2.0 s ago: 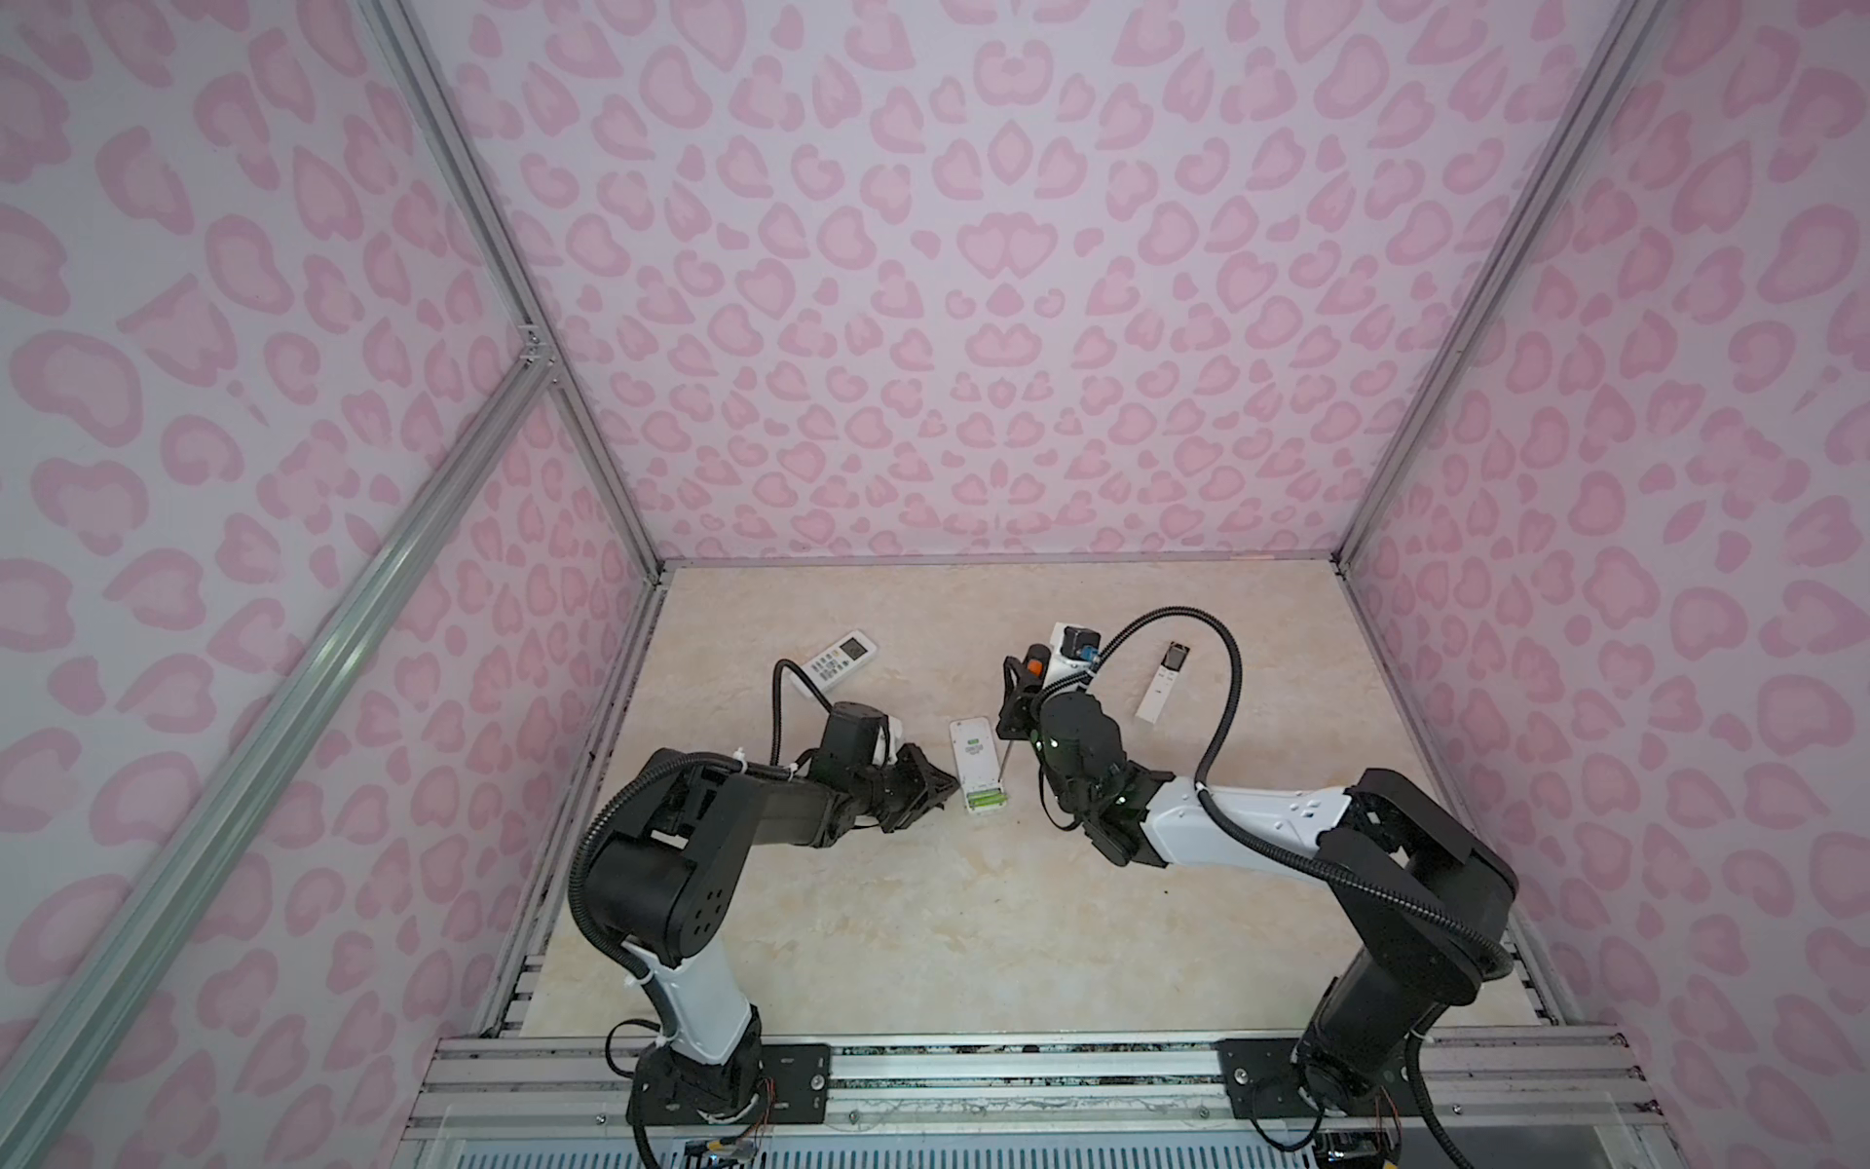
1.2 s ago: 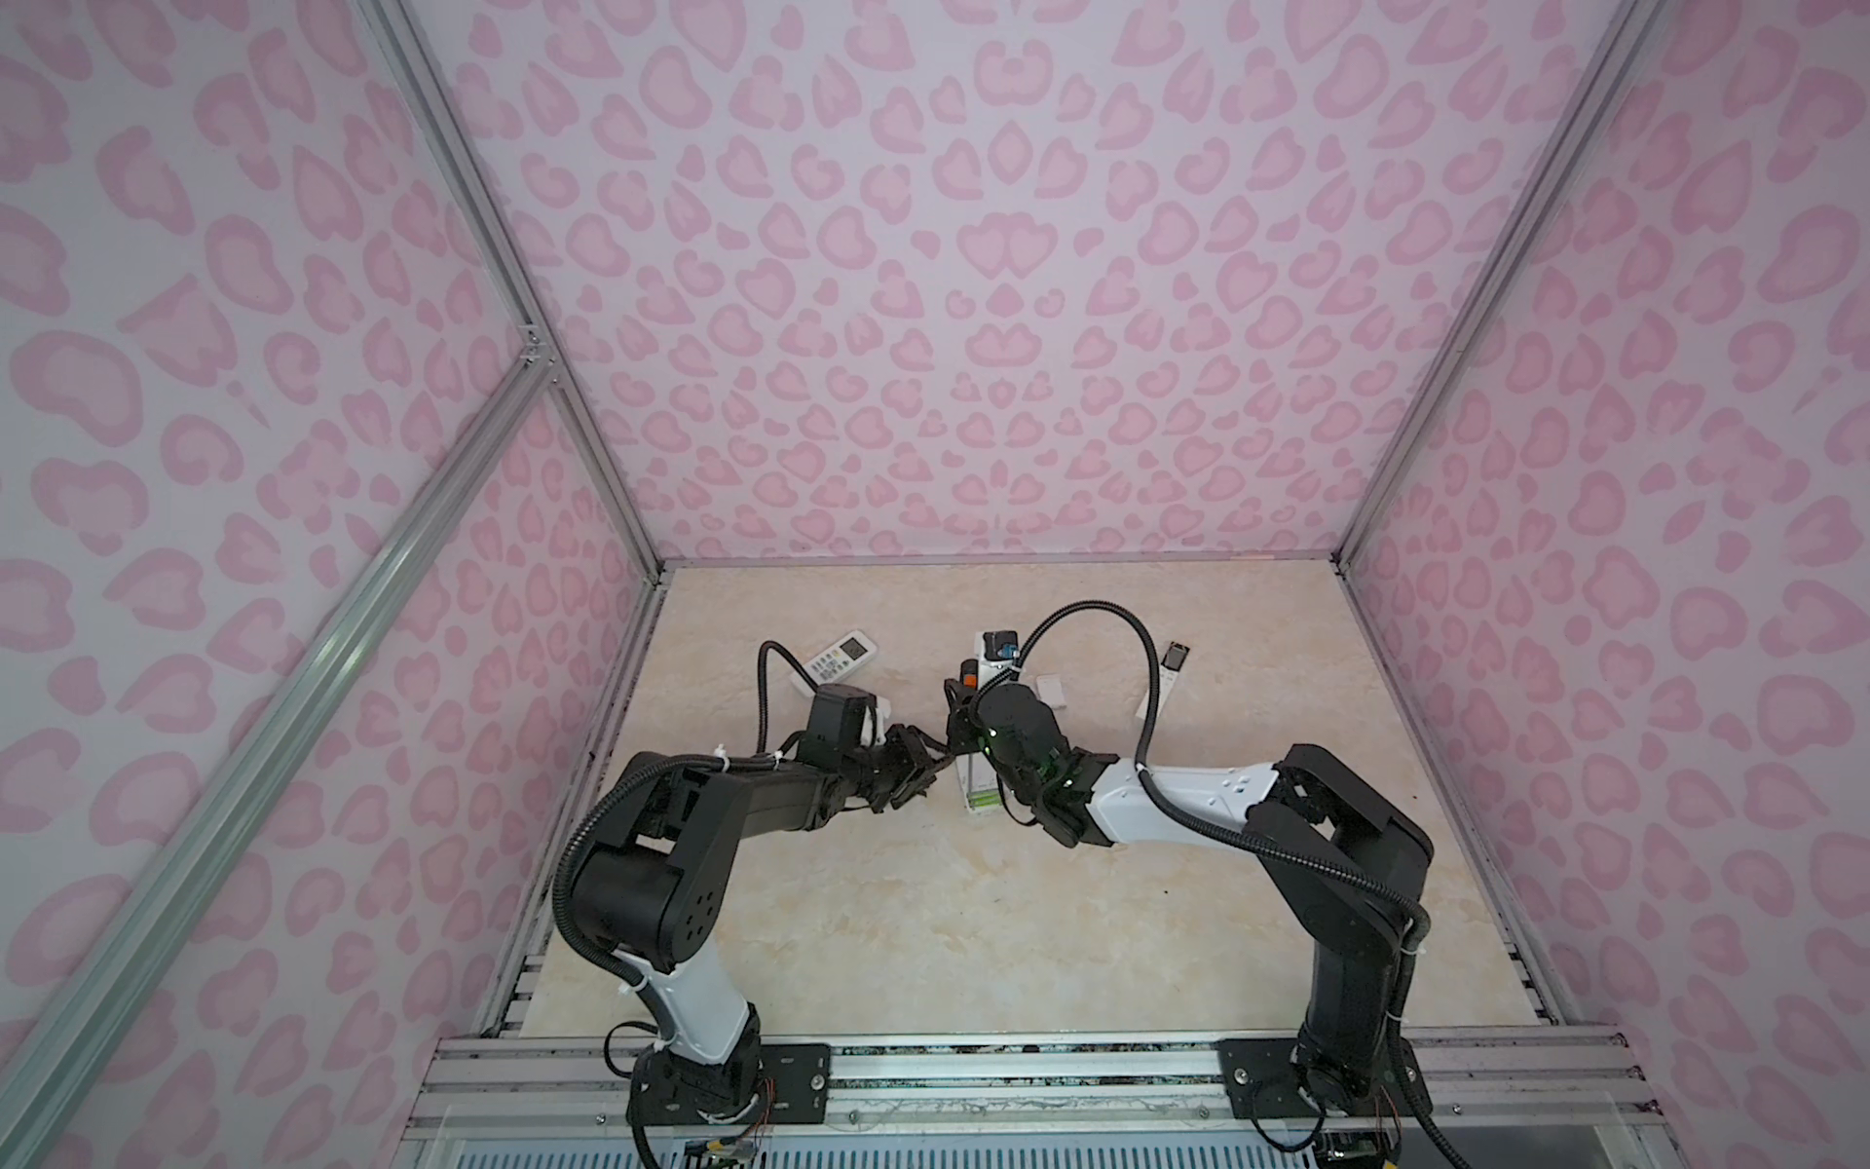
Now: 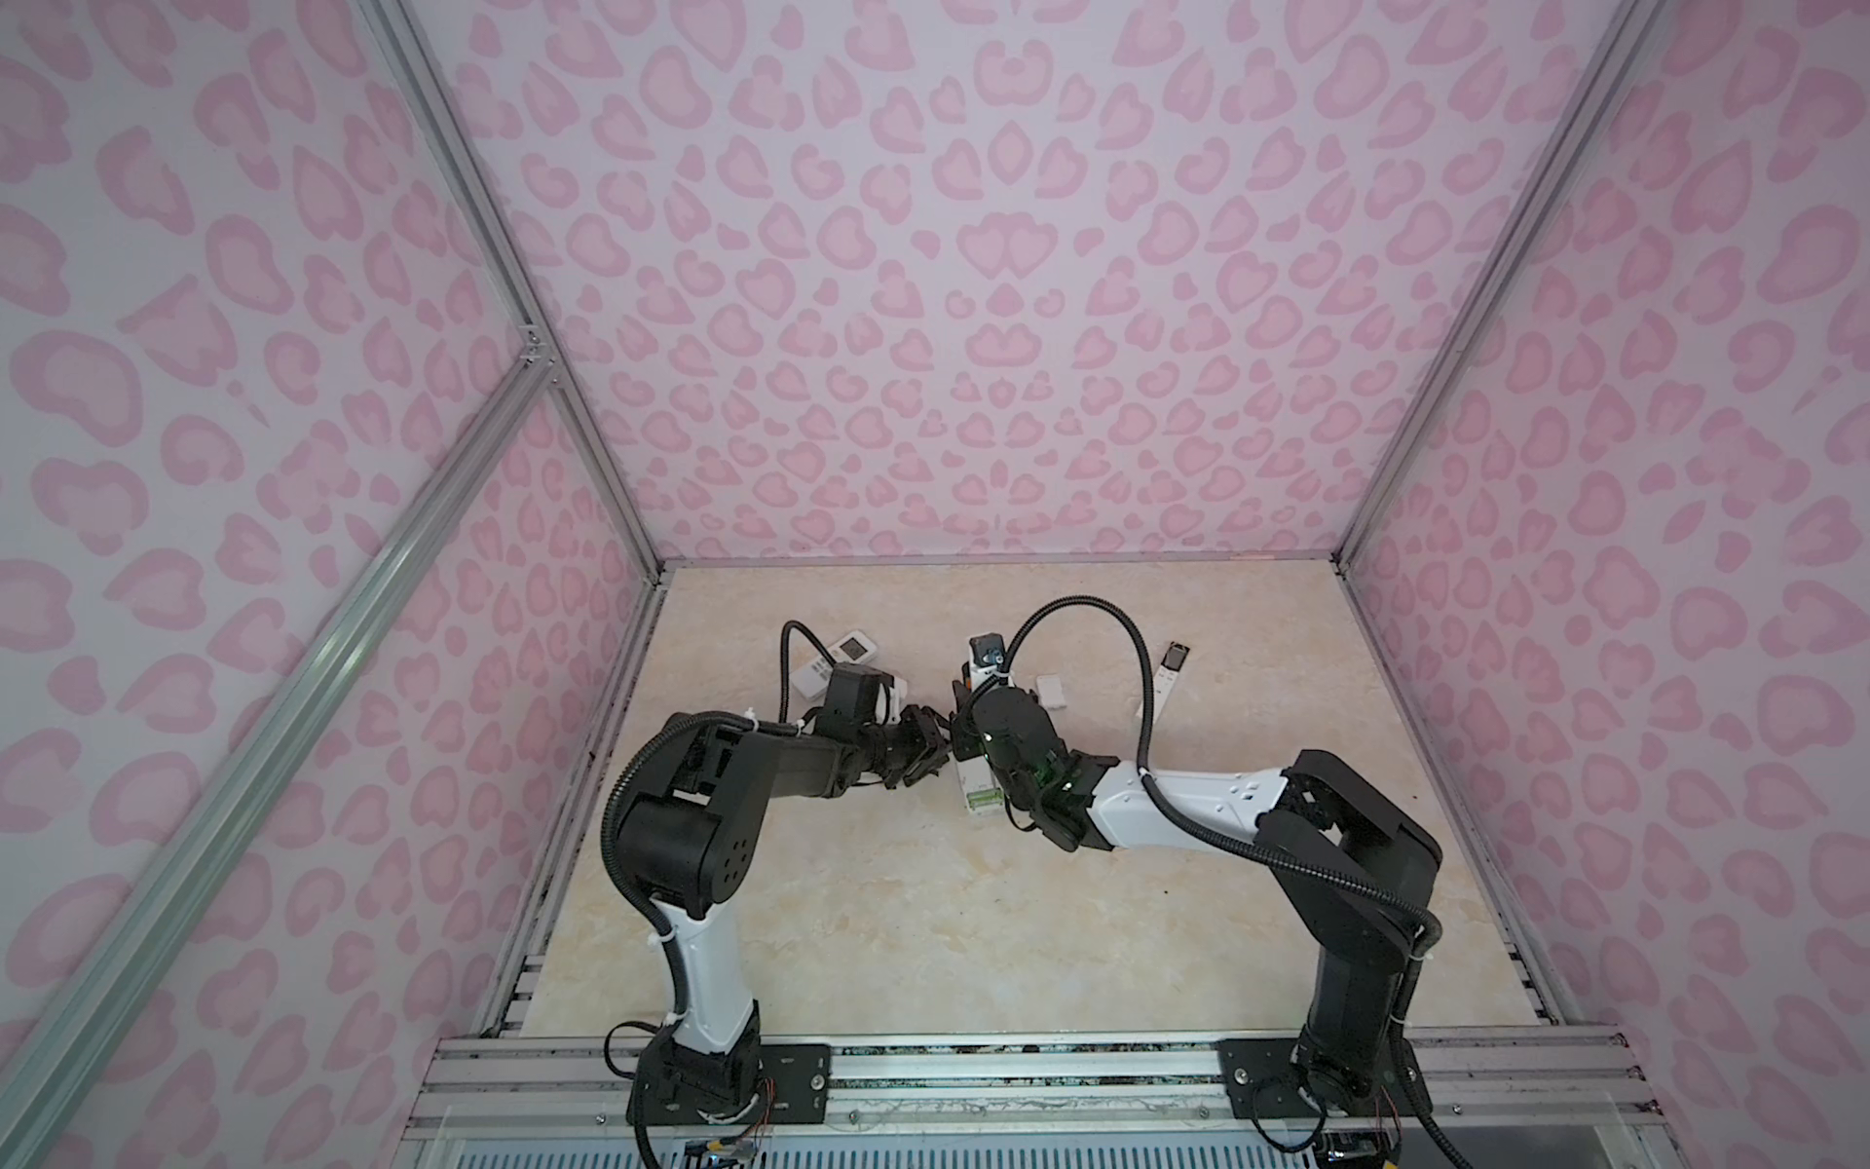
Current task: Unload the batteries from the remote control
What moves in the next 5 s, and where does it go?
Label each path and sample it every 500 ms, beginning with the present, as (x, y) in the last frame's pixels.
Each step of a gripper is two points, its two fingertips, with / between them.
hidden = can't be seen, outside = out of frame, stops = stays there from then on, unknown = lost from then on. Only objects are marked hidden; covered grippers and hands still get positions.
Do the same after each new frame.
orange-handled screwdriver: (970, 728) (989, 728) (996, 723) (1015, 727) (996, 720) (967, 710) (949, 707) (947, 715) (961, 716) (971, 721) (975, 731)
green battery: (985, 801) (985, 801) (985, 801) (985, 801) (998, 799) (1015, 796) stops
robot's left gripper: (949, 757)/(967, 738) (948, 757)/(966, 738) (940, 742)/(960, 724) (948, 742)/(965, 726) (993, 725)/(1010, 711) (924, 701)/(944, 685) (889, 792)/(910, 775) (917, 808)/(929, 793) (946, 806)/(954, 796) stops
robot's right gripper: (957, 683)/(976, 678) (972, 678)/(992, 673) (972, 674)/(992, 670) (995, 686)/(1014, 682) (1005, 693)/(1024, 690) (946, 676)/(963, 669) (905, 671)/(919, 661) (905, 679)/(919, 668) (926, 678)/(940, 667) (936, 687)/(951, 677) (940, 700)/(956, 690)

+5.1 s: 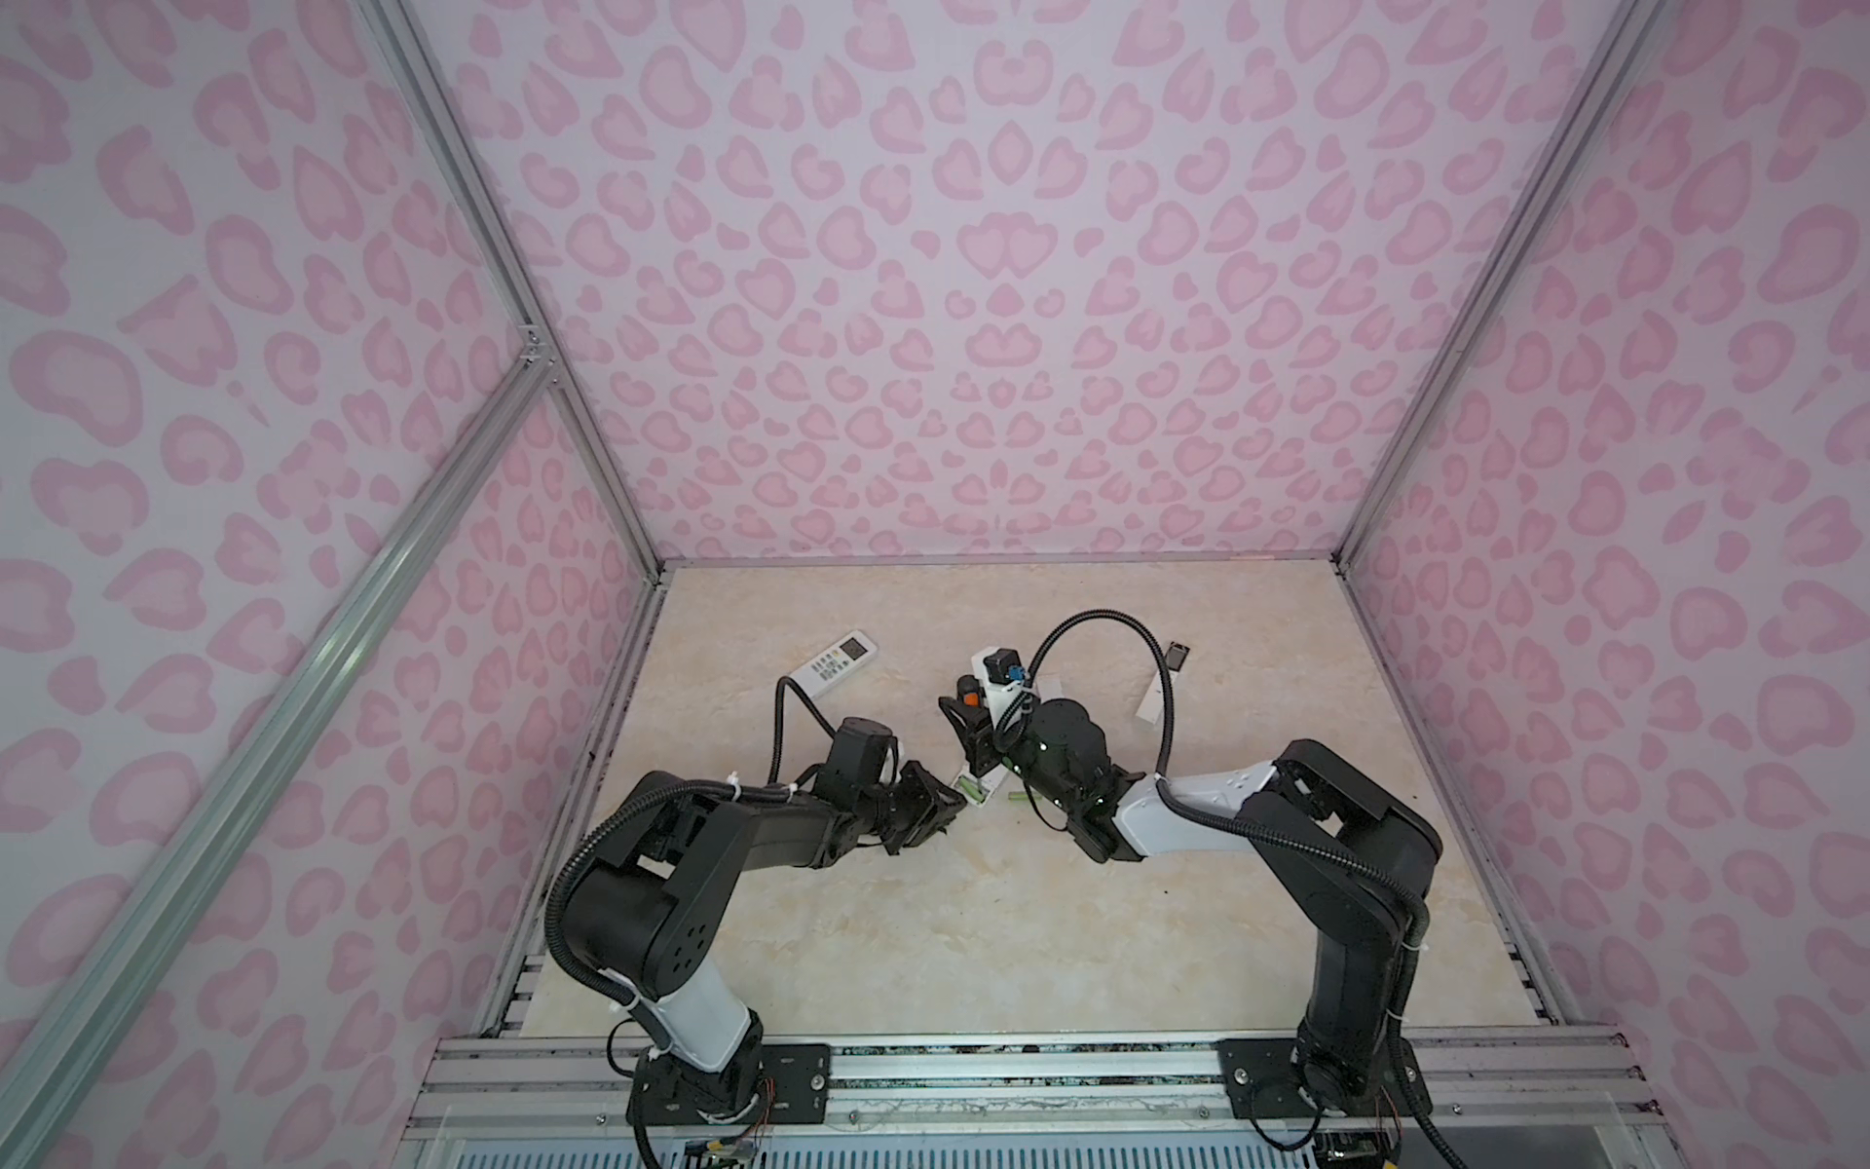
orange-handled screwdriver: (976, 734) (986, 724) (982, 722) (979, 719) (985, 725) (999, 731) (1034, 748) (1043, 781) (1060, 777) (1140, 799) (1188, 876)
green battery: (970, 789) (973, 787) (973, 791) (970, 792) (970, 795) (1008, 824) (1028, 838) stops
robot's left gripper: (956, 814)/(966, 801) (960, 801)/(965, 795) (961, 802)/(963, 799) (961, 805)/(961, 805) (962, 807)/(962, 807) (963, 807)/(963, 806) (964, 796)/(965, 794) (958, 783)/(964, 777) (916, 778)/(928, 769) (806, 716)/(856, 696) (798, 701)/(851, 690)
robot's right gripper: (944, 699)/(959, 689) (957, 679)/(973, 673) (957, 679)/(971, 675) (959, 677)/(974, 673) (968, 681)/(982, 678) (980, 688)/(994, 684) (1019, 717)/(1035, 713) (1016, 742)/(1032, 738) (1019, 730)/(1036, 727) (1126, 750)/(1145, 751) (1186, 827)/(1205, 831)

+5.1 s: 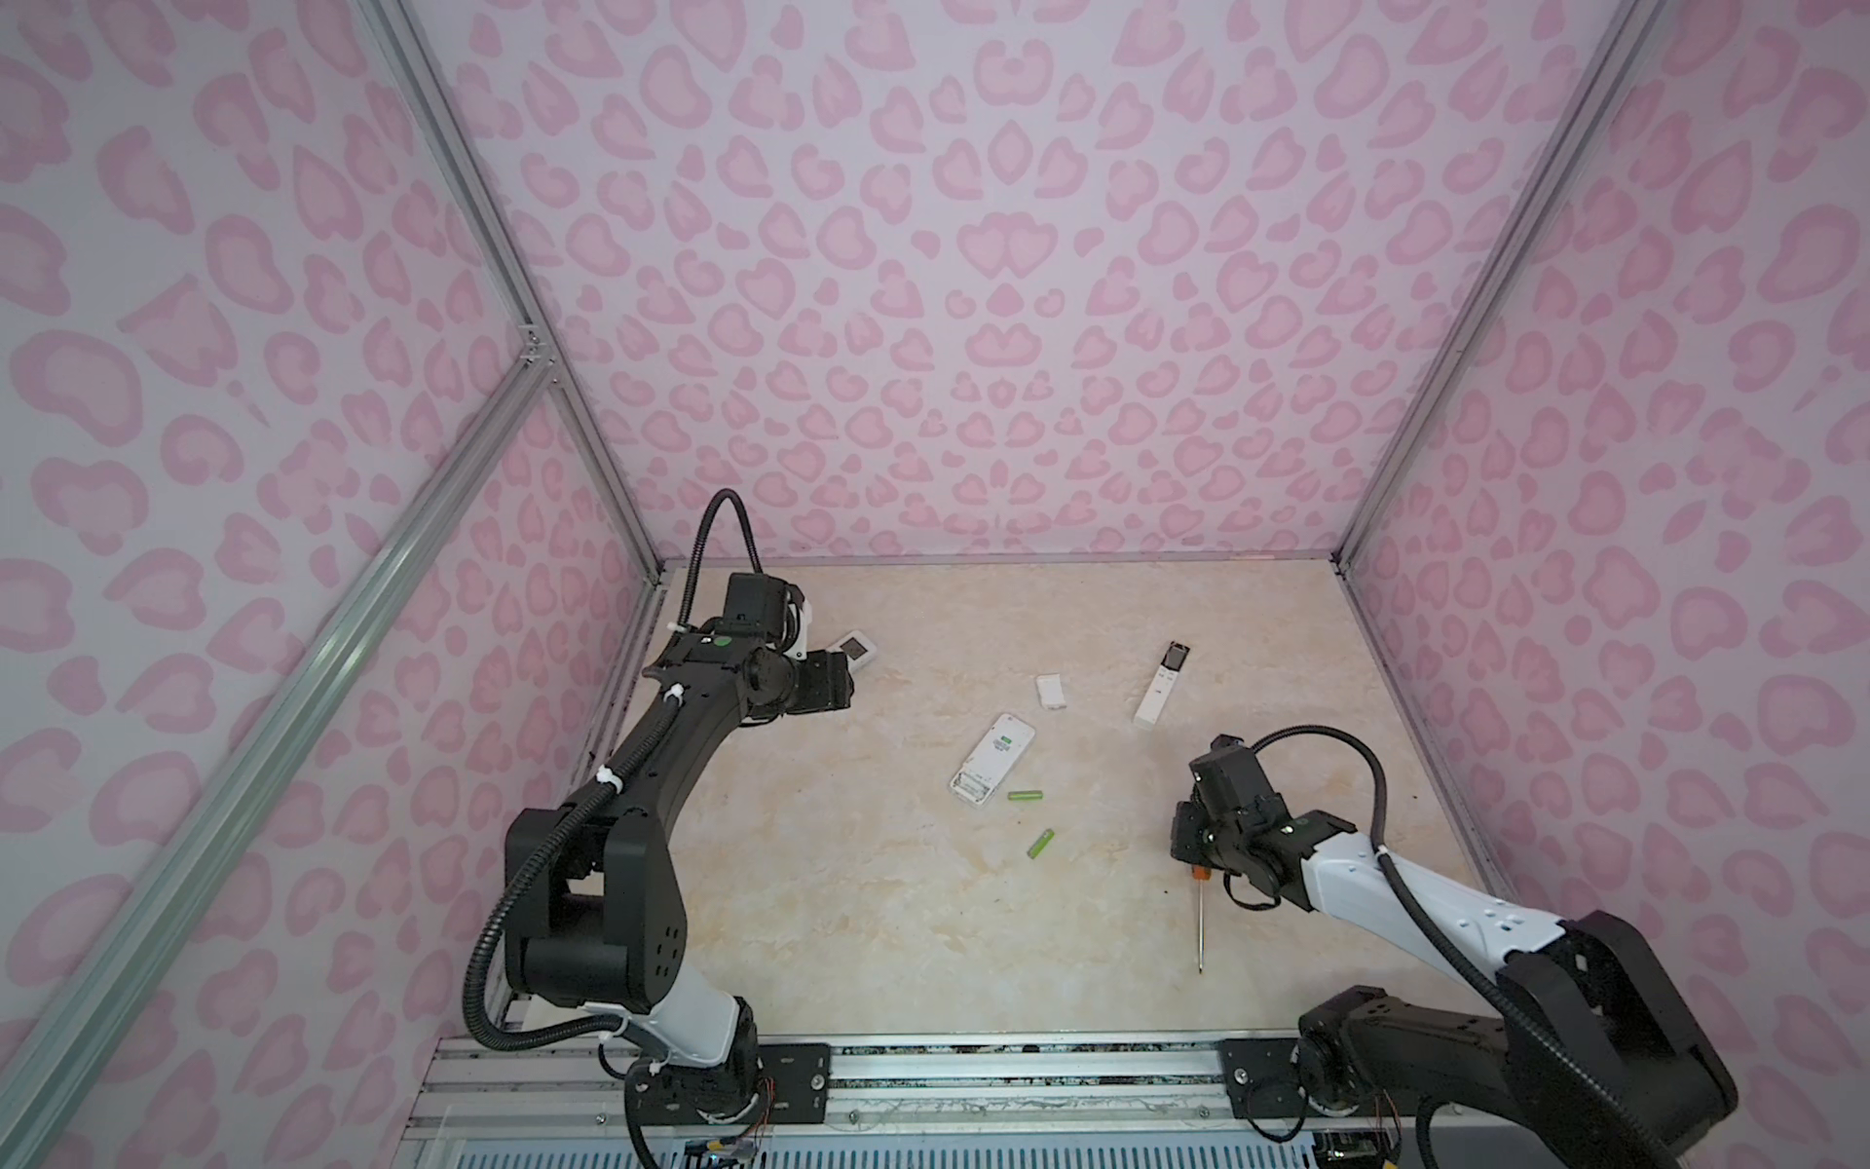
white remote with display: (836, 660) (836, 660) (836, 660) (836, 660) (835, 665) (833, 676) (851, 718) (879, 739) (900, 736) stops
robot's left gripper: (797, 695)/(851, 687) (775, 665)/(837, 668) (771, 634)/(834, 644) (798, 651)/(856, 659) (812, 666)/(868, 677) (820, 683)/(856, 687) (836, 739)/(873, 736) (869, 766)/(904, 757) (892, 767)/(923, 750) stops
robot's right gripper: (1179, 829)/(1199, 834) (1142, 808)/(1173, 812) (1150, 801)/(1183, 805) (1165, 788)/(1197, 792) (1163, 788)/(1194, 794) (1154, 783)/(1183, 789) (1090, 804)/(1118, 805) (997, 818)/(1023, 817) (946, 796)/(971, 796) (904, 769)/(926, 769) (909, 770)/(914, 770)

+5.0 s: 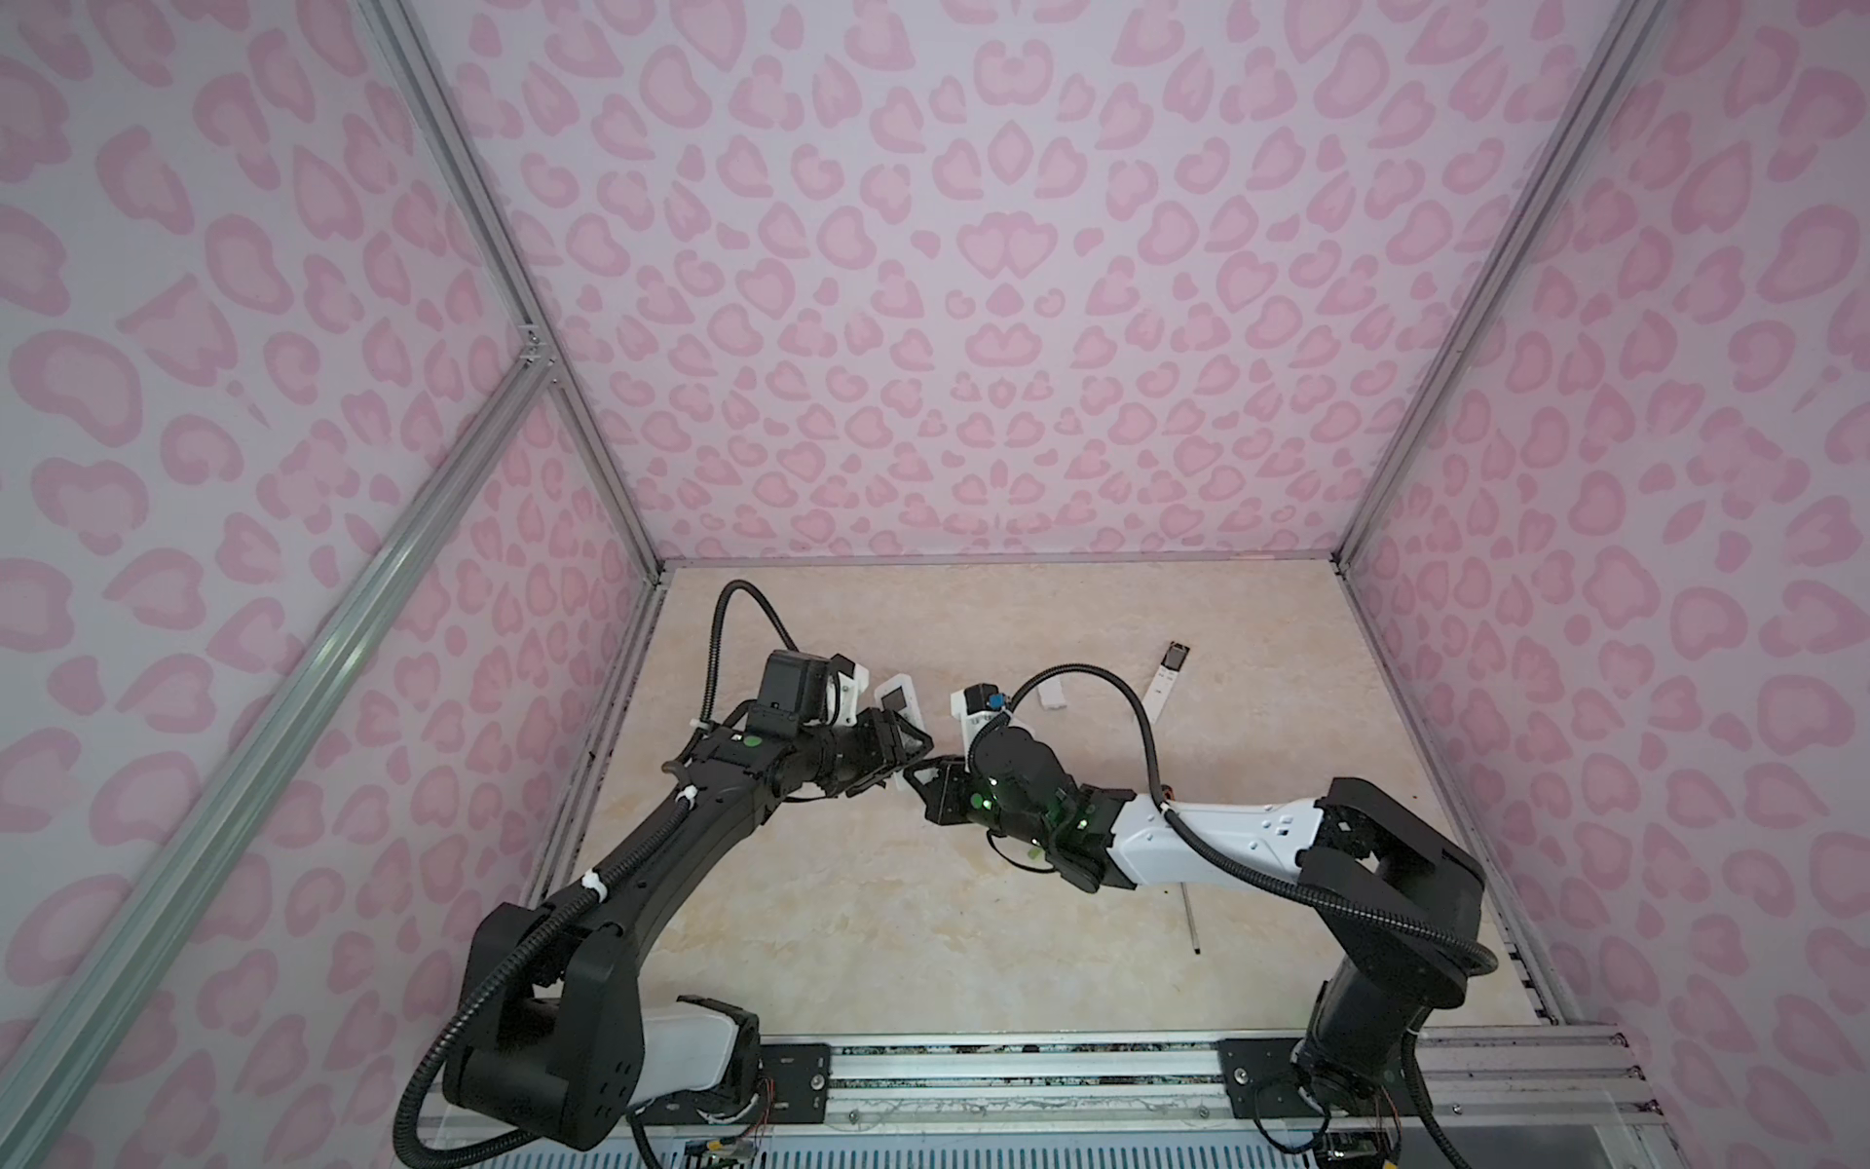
white remote with display: (906, 725) (912, 716) (905, 718) (878, 745) (871, 753) (869, 737) (870, 719) (874, 704) (878, 690) stops
white battery cover: hidden hidden hidden hidden (894, 772) (894, 758) (898, 739) (903, 725) (909, 710) stops
robot's left gripper: (902, 762)/(930, 744) (877, 736)/(921, 713) (830, 722)/(872, 689) (846, 730)/(873, 693) (855, 728)/(860, 719) (847, 714)/(853, 705) (849, 673)/(855, 668) (847, 651)/(851, 648) stops
robot's right gripper: (909, 770)/(914, 770) (921, 757)/(927, 756) (934, 755)/(942, 750) (901, 780)/(908, 773) (905, 782)/(911, 776) (906, 780)/(939, 753) (956, 726)/(987, 717) (929, 718)/(957, 715) (918, 696)/(935, 698) stops

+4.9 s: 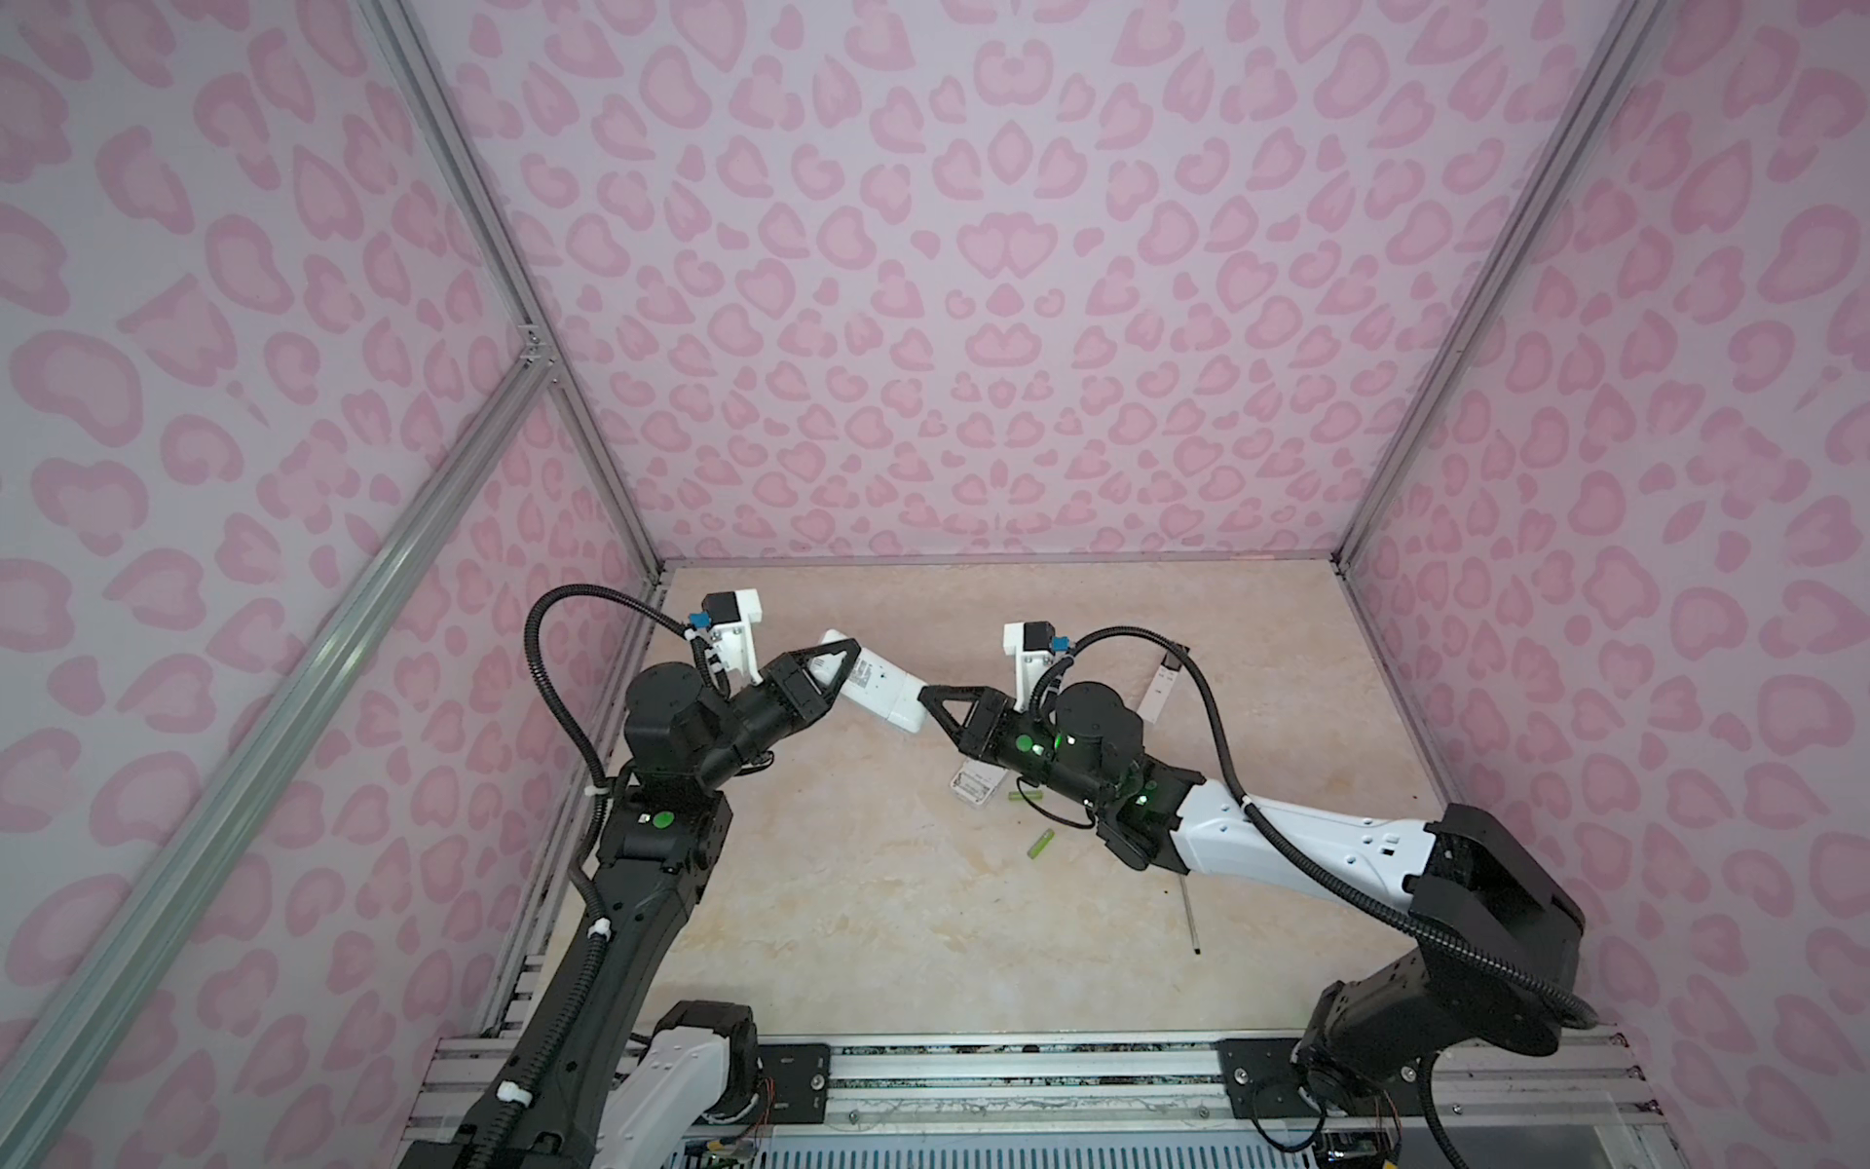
white remote with display: (877, 684) (877, 681) (882, 681) (887, 675) (891, 670) (891, 671) (891, 672) (894, 678) (894, 690) (891, 729) (894, 785)
white battery cover: (909, 704) (909, 701) (912, 696) (919, 690) (925, 683) (929, 681) (932, 681) (985, 769) (999, 941) stops
robot's left gripper: (854, 649)/(859, 646) (853, 648)/(858, 645) (859, 651)/(863, 645) (867, 644)/(870, 639) (870, 634)/(873, 628) (873, 639)/(876, 633) (874, 642)/(876, 635) (874, 647)/(877, 641) (873, 657)/(876, 651) (877, 698)/(880, 692) (884, 754)/(887, 748)
robot's right gripper: (921, 696)/(927, 699) (924, 692)/(928, 694) (931, 686)/(933, 688) (941, 678)/(942, 679) (947, 664)/(948, 666) (947, 658)/(947, 658) (949, 655)/(949, 656) (951, 654)/(951, 654) (1008, 694)/(1008, 694) (1001, 861)/(1014, 855) (985, 914)/(1010, 894)

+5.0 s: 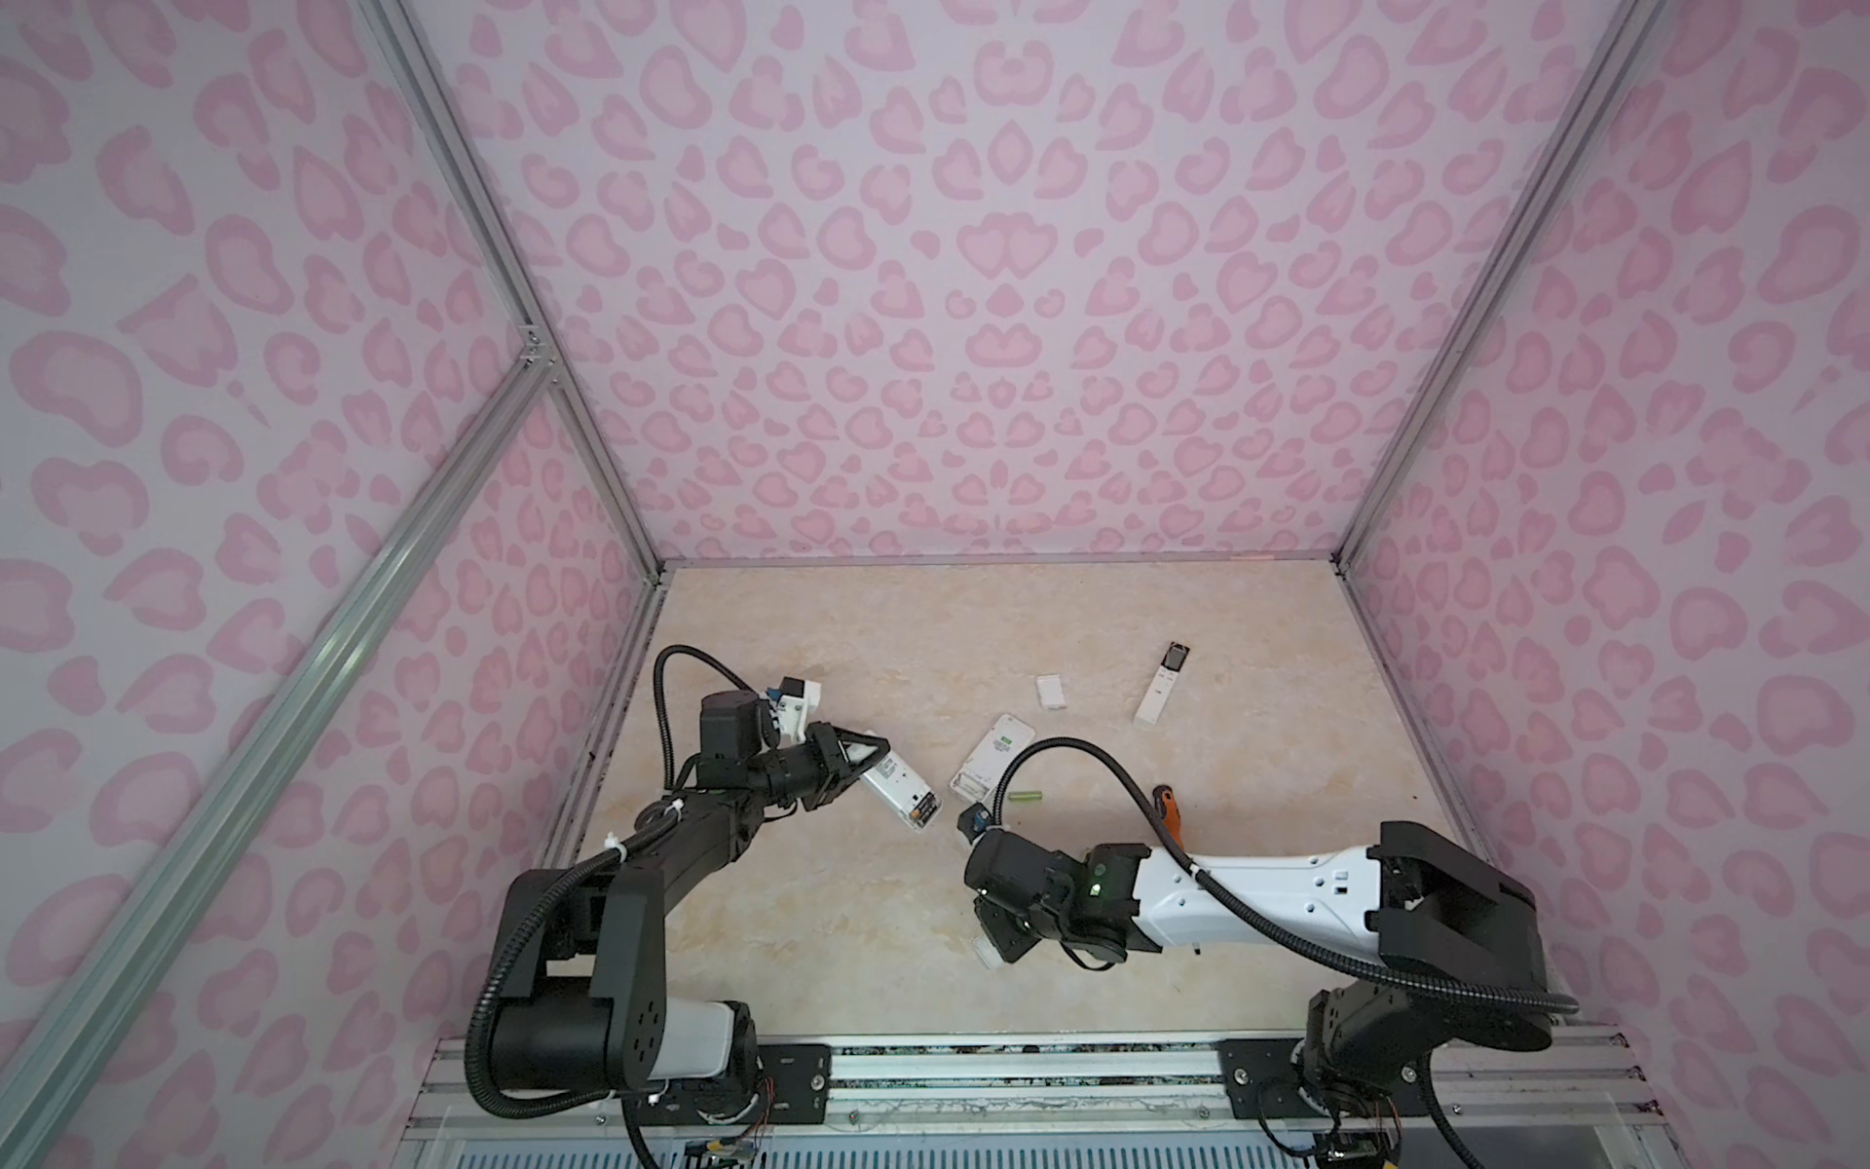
white battery cover: (999, 941) hidden (1002, 929) hidden hidden hidden (1023, 897) (1023, 894) (1023, 894) (1023, 894) hidden
robot's left gripper: (883, 752)/(887, 746) (887, 781)/(892, 775) (890, 777)/(894, 770) (888, 783)/(897, 770) (866, 792)/(890, 765) (850, 794)/(881, 768) (849, 782)/(901, 764) (849, 777)/(913, 765) (847, 763)/(914, 762) (870, 766)/(933, 758) (875, 778)/(931, 758)
robot's right gripper: (982, 912)/(1006, 893) (1002, 914)/(1016, 901) (1030, 879)/(1038, 871) (997, 902)/(1020, 877) (1007, 914)/(1026, 892) (1030, 881)/(1045, 867) (1035, 853)/(1061, 835) (1032, 824)/(1061, 810) (1027, 817)/(1058, 807) (972, 833)/(1000, 822) (884, 823)/(919, 803)

